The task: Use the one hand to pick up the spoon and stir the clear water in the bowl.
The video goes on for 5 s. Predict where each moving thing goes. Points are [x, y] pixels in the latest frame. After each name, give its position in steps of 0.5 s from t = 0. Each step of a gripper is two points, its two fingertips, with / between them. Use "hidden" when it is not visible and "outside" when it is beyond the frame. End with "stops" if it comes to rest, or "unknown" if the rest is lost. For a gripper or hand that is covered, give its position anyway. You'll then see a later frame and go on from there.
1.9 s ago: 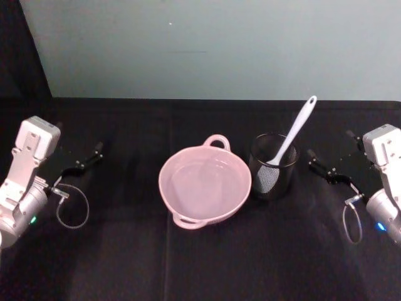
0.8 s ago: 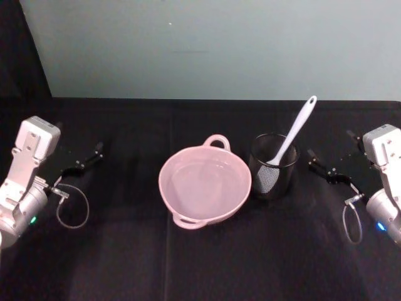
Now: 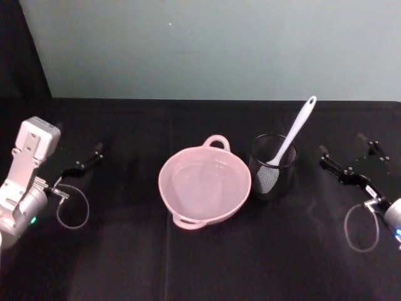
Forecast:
white silicone spatula: [286, 145] [286, 145] [286, 145] [286, 145] [284, 137] [287, 109] [285, 91] [282, 79] [283, 80] [246, 90] [215, 104]
robot's right gripper: [319, 150]/[356, 138] [294, 116]/[318, 121] [292, 106]/[307, 116] [293, 112]/[301, 116] [299, 106]/[303, 107] [296, 74]/[301, 73] [288, 45]/[293, 43] [285, 43]/[290, 41] [285, 43]/[290, 41] [275, 45]/[279, 43] [202, 74]/[207, 72]

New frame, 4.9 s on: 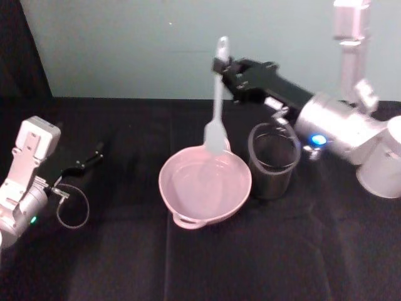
white silicone spatula: [217, 98] [204, 125] [190, 151] [192, 137] [217, 132] [219, 147] [196, 149] [192, 138] [218, 134] [215, 147] [197, 144]
robot's right gripper: [213, 65]/[218, 63] [194, 111]/[199, 107] [186, 124]/[190, 120] [183, 108]/[187, 105] [218, 105]/[223, 103] [217, 121]/[222, 118] [186, 123]/[190, 120] [182, 109]/[186, 106] [220, 106]/[225, 104] [217, 120]/[222, 117] [184, 120]/[188, 118]

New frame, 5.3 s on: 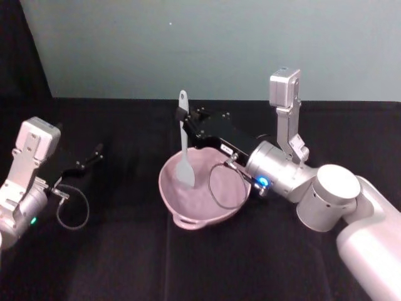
white silicone spatula: [184, 140] [190, 146] [195, 151] [196, 153] [188, 138] [218, 129] [226, 140] [203, 139] [180, 139] [206, 127] [226, 142]
robot's right gripper: [178, 112]/[182, 109] [209, 100]/[213, 98] [218, 117]/[222, 115] [187, 126]/[191, 123] [179, 108]/[184, 105] [220, 98]/[224, 96] [225, 114]/[229, 111] [183, 125]/[188, 122] [174, 109]/[179, 106] [202, 97]/[206, 94] [223, 112]/[227, 110]

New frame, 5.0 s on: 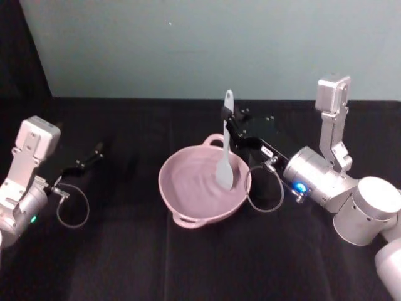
white silicone spatula: [226, 142] [194, 157] [190, 150] [201, 145] [211, 140] [199, 136] [207, 117] [230, 82] [262, 64] [280, 80] [283, 107]
robot's right gripper: [223, 112]/[227, 110] [187, 128]/[191, 125] [175, 113]/[180, 111] [209, 102]/[214, 100] [205, 111]/[210, 108] [193, 108]/[198, 106] [201, 86]/[205, 83] [230, 42]/[235, 40] [267, 23]/[273, 20] [283, 47]/[288, 45] [288, 75]/[292, 73]

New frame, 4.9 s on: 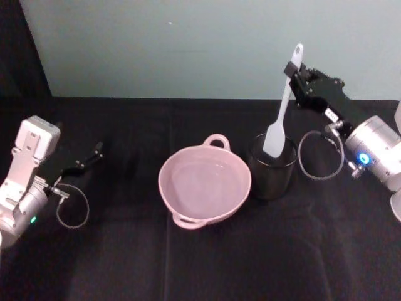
white silicone spatula: [284, 103] [279, 122] [282, 130] [285, 133] [286, 137] [287, 141] [288, 145] stops
robot's right gripper: [288, 69]/[293, 68] [285, 88]/[289, 88] [290, 96]/[294, 96] [297, 100]/[300, 101] [298, 106]/[301, 107] [300, 112]/[303, 113] [300, 112]/[309, 117] [296, 116]/[316, 123] [322, 146]/[350, 149] [320, 144]/[354, 137] [314, 142]/[349, 124]

